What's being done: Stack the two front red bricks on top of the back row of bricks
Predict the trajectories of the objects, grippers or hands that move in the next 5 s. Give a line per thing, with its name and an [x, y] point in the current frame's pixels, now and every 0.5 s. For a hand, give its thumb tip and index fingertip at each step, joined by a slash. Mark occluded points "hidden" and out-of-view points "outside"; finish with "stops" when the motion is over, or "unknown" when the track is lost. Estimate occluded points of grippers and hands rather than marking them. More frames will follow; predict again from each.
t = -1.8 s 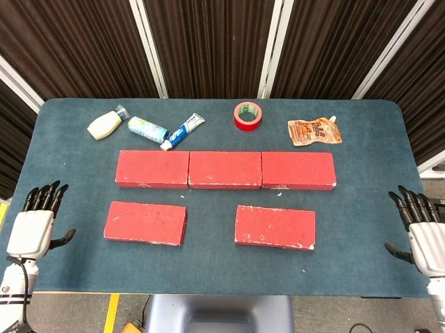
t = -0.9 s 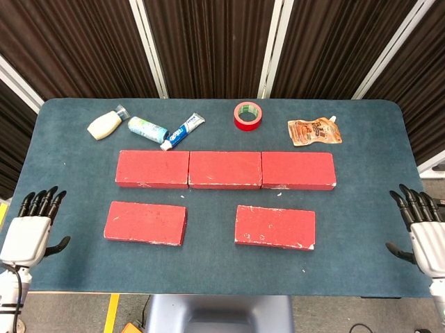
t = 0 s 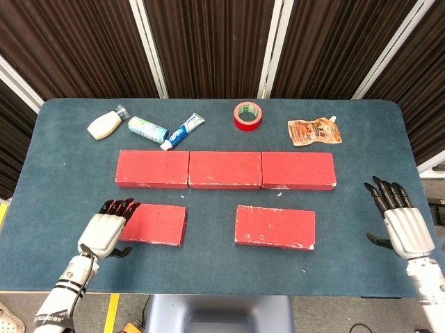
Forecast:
red brick: [145, 223] [145, 223] [145, 223] [145, 223] [145, 222] [145, 221] [145, 219] [143, 216] [139, 216] [141, 203] [173, 187]
left robot hand: [131, 248]/[140, 203] [141, 243]/[149, 200] [152, 244]/[160, 203] [151, 243]/[159, 203] [152, 242]/[160, 202] [152, 240]/[160, 200] [150, 237]/[159, 197] [147, 236]/[156, 196] [143, 236]/[151, 195] [146, 224]/[153, 180] [176, 209]/[186, 164]
right robot hand: [367, 234]/[365, 184] [380, 230]/[384, 177] [373, 225]/[373, 173] [373, 225]/[373, 173] [372, 225]/[372, 174] [371, 226]/[371, 174] [371, 227]/[370, 176] [371, 227]/[371, 175] [370, 225]/[370, 174] [367, 224]/[367, 172] [369, 222]/[369, 170]

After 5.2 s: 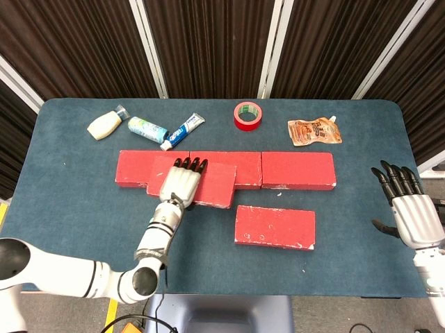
red brick: [192, 182] [193, 166] [192, 162] [188, 164] [184, 166] stops
left robot hand: [194, 204]/[207, 160] [197, 187]/[206, 144] [198, 182]/[204, 140] [194, 184]/[199, 143] [190, 184]/[194, 145] [189, 185]/[193, 145] [188, 184]/[193, 144] [188, 184]/[192, 146] [179, 184]/[185, 145] [148, 190]/[152, 149] [98, 209]/[93, 170]
right robot hand: [372, 221]/[372, 169] [371, 220]/[368, 168] [369, 218]/[366, 167] [368, 218]/[365, 166] [366, 218]/[362, 167] [364, 217]/[361, 166] [364, 217]/[360, 166] [364, 216]/[359, 166] [362, 214]/[359, 163] [358, 215]/[353, 164] [346, 224]/[340, 172]

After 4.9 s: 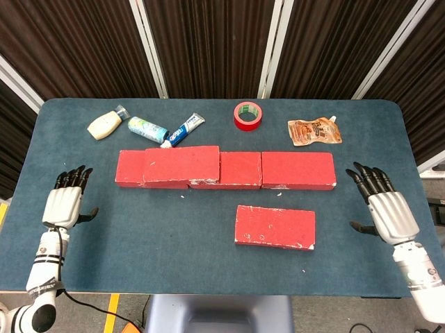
red brick with white chips: [275, 228] [275, 228] [275, 228] [275, 228] [275, 228] [275, 228] [275, 228] [275, 228] [273, 228] [274, 210] [270, 180]
left robot hand: [97, 209]/[92, 169] [101, 212]/[96, 174] [103, 213]/[99, 176] [105, 215]/[101, 179] [105, 216]/[102, 180] [104, 216]/[100, 180] [101, 216]/[97, 181] [101, 216]/[97, 181] [100, 217]/[96, 182] [99, 218]/[95, 184] [105, 219]/[102, 184]
right robot hand: [350, 223]/[346, 170] [327, 231]/[316, 179] [295, 249]/[276, 200] [293, 251]/[275, 204] [292, 250]/[275, 203] [287, 249]/[271, 204] [281, 250]/[264, 205] [279, 250]/[262, 206] [276, 250]/[261, 204] [279, 233]/[264, 184] [275, 203]/[260, 154]

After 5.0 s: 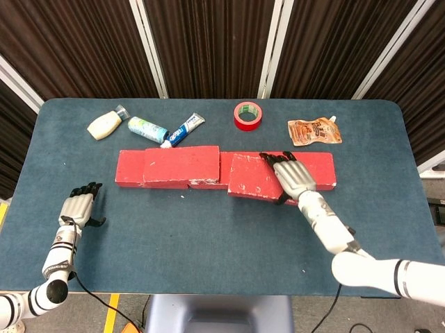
red brick with white chips: [270, 180] [268, 161] [268, 167] [271, 168] [266, 165] [263, 164] [258, 164] stops
right robot hand: [275, 203]/[260, 154] [271, 181]/[252, 135] [272, 187]/[253, 143] [275, 187]/[256, 145] [269, 183]/[251, 142] [266, 182]/[248, 141] [263, 183]/[244, 140] [261, 183]/[241, 142] stops

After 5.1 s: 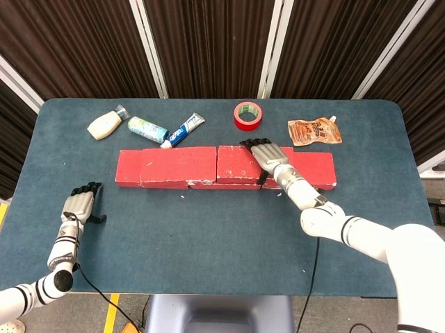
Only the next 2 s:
left robot hand: [105, 216]/[101, 184] [106, 214]/[103, 182] [107, 214]/[103, 180] [100, 216]/[94, 181] [96, 219]/[89, 183]
right robot hand: [258, 183]/[240, 143] [267, 184]/[252, 139] [309, 197]/[305, 145] [332, 229]/[337, 181] [330, 243]/[332, 198]

